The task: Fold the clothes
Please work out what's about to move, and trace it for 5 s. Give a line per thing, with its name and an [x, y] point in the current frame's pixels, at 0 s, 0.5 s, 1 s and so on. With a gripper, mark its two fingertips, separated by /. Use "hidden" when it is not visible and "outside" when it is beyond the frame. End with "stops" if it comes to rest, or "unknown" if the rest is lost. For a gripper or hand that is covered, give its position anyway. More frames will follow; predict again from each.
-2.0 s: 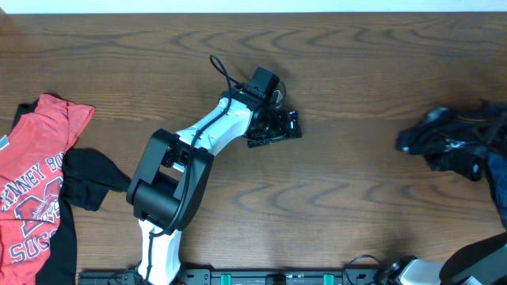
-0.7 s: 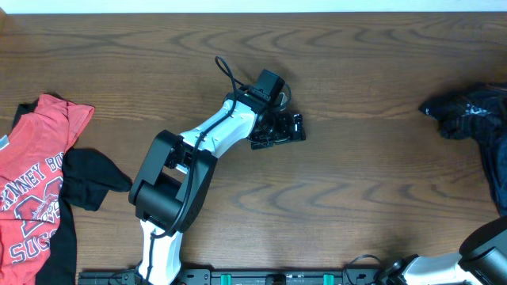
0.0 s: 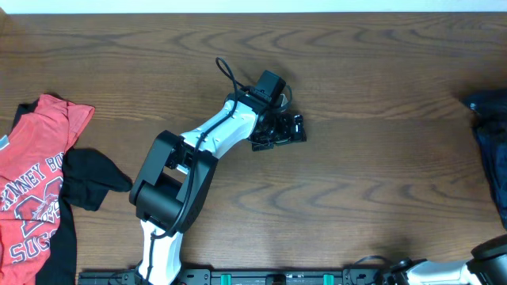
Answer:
black patterned shirt: [500, 118] [504, 123] [502, 101] [503, 106] [504, 112] [505, 123] [504, 132] stops

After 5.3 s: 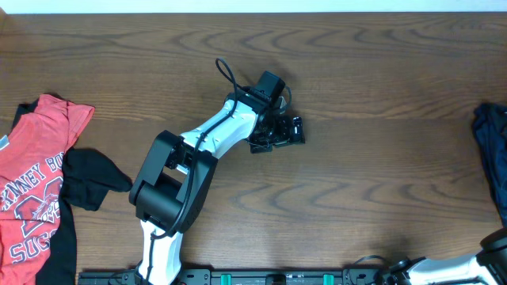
black patterned shirt: [505, 129] [505, 149] [496, 161] [492, 165] [492, 165] [492, 165] [492, 165] [492, 165] [492, 165] [491, 165] [495, 163]
robot's right gripper: outside outside outside [484, 148]/[487, 156] [452, 139]/[460, 150] [462, 148]/[478, 167] [483, 177]/[492, 208] [491, 165]/[501, 199] [501, 163]/outside [487, 178]/[487, 178] outside

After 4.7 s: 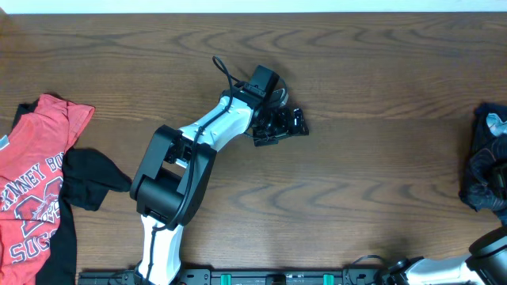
black patterned shirt: [491, 165] [497, 162] [500, 167] [501, 174] [502, 182] stops
robot's right gripper: [488, 178]/[488, 178] outside outside outside outside outside outside outside outside outside outside

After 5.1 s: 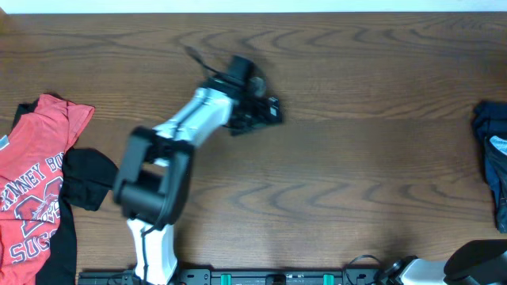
robot's left gripper: [256, 130]/[286, 123] [150, 107]/[186, 92] [97, 139]/[148, 127] [91, 205]/[149, 200] [86, 201]/[146, 199] [85, 201]/[145, 198] [85, 201]/[145, 198] [85, 201]/[145, 198] [56, 190]/[126, 192] [110, 165]/[162, 165] [129, 162]/[174, 161]
robot's right gripper: outside [411, 65]/[444, 87] [370, 86]/[413, 92] [414, 123]/[473, 128] [440, 172]/[503, 181] [435, 187]/[497, 197] stops

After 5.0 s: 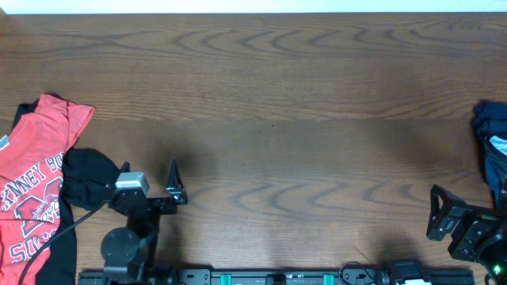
robot's right gripper: [435, 188]/[496, 197] [435, 188]/[496, 197] [434, 188]/[496, 197] [435, 188]/[496, 197] [436, 165]/[497, 175] [393, 182]/[440, 184] [372, 167]/[413, 165] [361, 166]/[402, 162] stops

